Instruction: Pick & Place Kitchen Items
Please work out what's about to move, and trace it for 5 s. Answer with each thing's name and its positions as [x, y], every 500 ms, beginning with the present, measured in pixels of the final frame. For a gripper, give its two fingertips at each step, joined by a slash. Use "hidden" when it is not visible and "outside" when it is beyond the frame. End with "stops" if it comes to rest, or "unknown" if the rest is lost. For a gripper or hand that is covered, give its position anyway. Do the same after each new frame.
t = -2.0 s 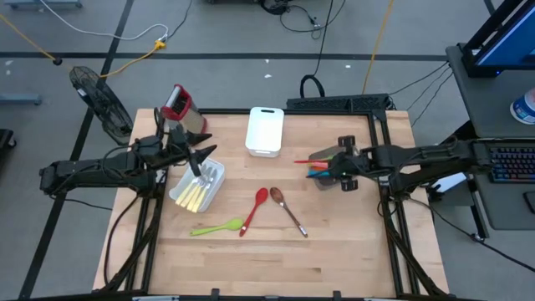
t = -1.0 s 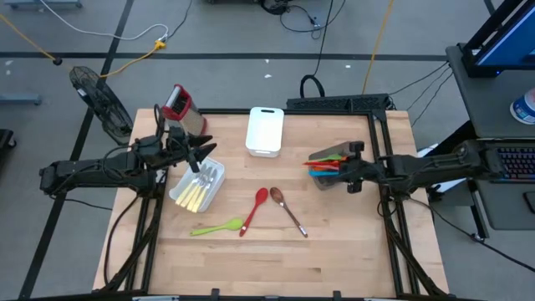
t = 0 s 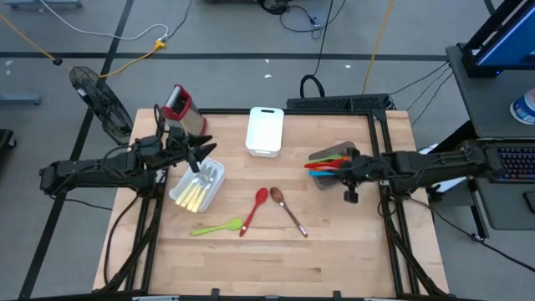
robot's right gripper: [331, 177]/[331, 176] [355, 188]/[355, 188] [356, 176]/[356, 176] [357, 164]/[357, 164] [350, 175]/[350, 175] [318, 185]/[318, 185] [303, 200]/[303, 200] [298, 207]/[299, 205] [296, 223]/[300, 215] [294, 228]/[298, 221] [292, 226]/[297, 219]

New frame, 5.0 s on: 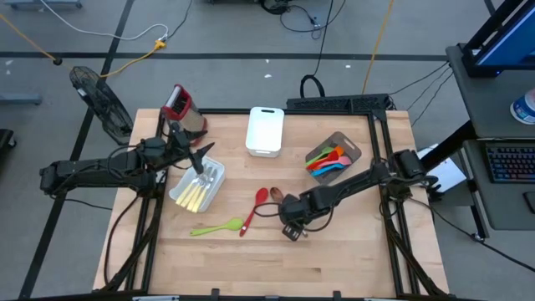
brown spoon: [287, 210] [287, 210] [286, 210] [270, 194] [253, 178] [244, 167] [244, 163] [249, 156] [257, 144] [266, 131] [268, 131]
robot's right gripper: [292, 226]/[297, 219] [307, 223]/[310, 220] [306, 221]/[307, 220] [294, 211]/[295, 210] [265, 192]/[265, 191] [255, 186]/[255, 186] [257, 184]/[257, 183] [252, 164]/[252, 164] [259, 135]/[259, 135] [271, 130]/[272, 131] [269, 140]/[269, 141]

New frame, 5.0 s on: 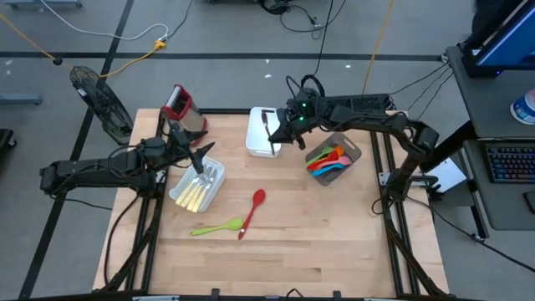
robot's left gripper: [209, 132]/[215, 142] [209, 132]/[215, 142] [209, 132]/[215, 142] [209, 132]/[215, 142] [209, 132]/[215, 142] [209, 132]/[215, 142] [208, 128]/[214, 137] [207, 125]/[213, 134] [209, 126]/[214, 135] [225, 133]/[232, 145] [241, 154]/[247, 165]
robot's right gripper: [269, 140]/[269, 141] [266, 145]/[267, 146] [264, 135]/[265, 137] [264, 131]/[267, 135] [262, 124]/[264, 129] [262, 122]/[262, 123] [280, 121]/[280, 121] [295, 132]/[295, 132] [317, 130]/[317, 130] [335, 139]/[335, 138] [348, 142]/[348, 142]

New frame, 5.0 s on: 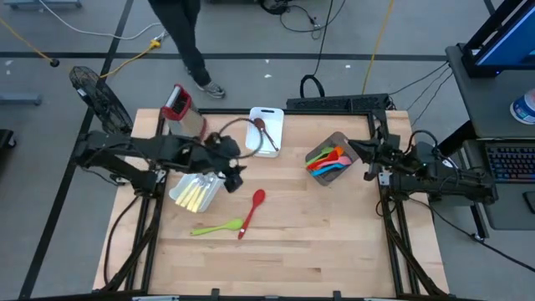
red spoon: [252, 212] [252, 212] [252, 212] [252, 212] [252, 212] [252, 212] [252, 212] [252, 212] [267, 207] [279, 179] [278, 142]
robot's left gripper: [241, 154]/[247, 165] [243, 183]/[252, 192] [241, 196]/[252, 202] [248, 197]/[259, 203] [249, 205]/[260, 210] [246, 212]/[256, 218] [245, 215]/[253, 221] [250, 217]/[251, 218] [265, 215]/[266, 215] [283, 189]/[284, 189] [282, 144]/[283, 144]
robot's right gripper: [348, 142]/[348, 142] [350, 145]/[350, 145] [353, 149]/[353, 149] stops

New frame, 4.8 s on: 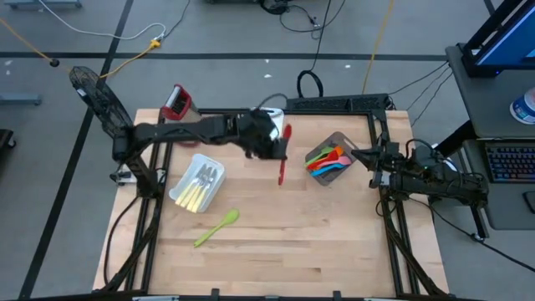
red spoon: [284, 151] [268, 128] [265, 132] stops
robot's left gripper: [286, 159]/[286, 159] [272, 131]/[273, 131] [266, 135]/[266, 134] [269, 136]/[269, 136] [266, 134]/[269, 132] [266, 136]/[272, 132] [263, 138]/[268, 140] [247, 184]/[252, 190] [241, 210]/[245, 217] [237, 211]/[243, 219] [235, 204]/[246, 222]

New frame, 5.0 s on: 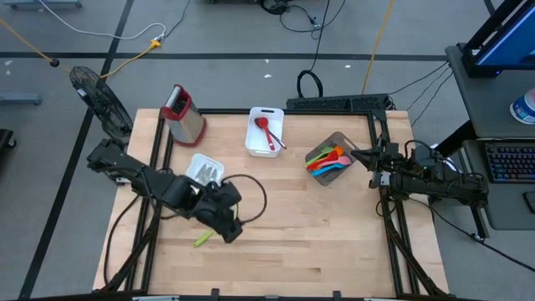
robot's left gripper: [235, 204]/[246, 222] [224, 217]/[234, 237] [225, 219]/[233, 240] [217, 221]/[227, 239] [217, 222]/[227, 240] [219, 220]/[229, 236] [216, 219]/[226, 234] [220, 223]/[223, 227] [224, 226]/[224, 226] [235, 227]/[235, 227] [237, 226]/[238, 228]

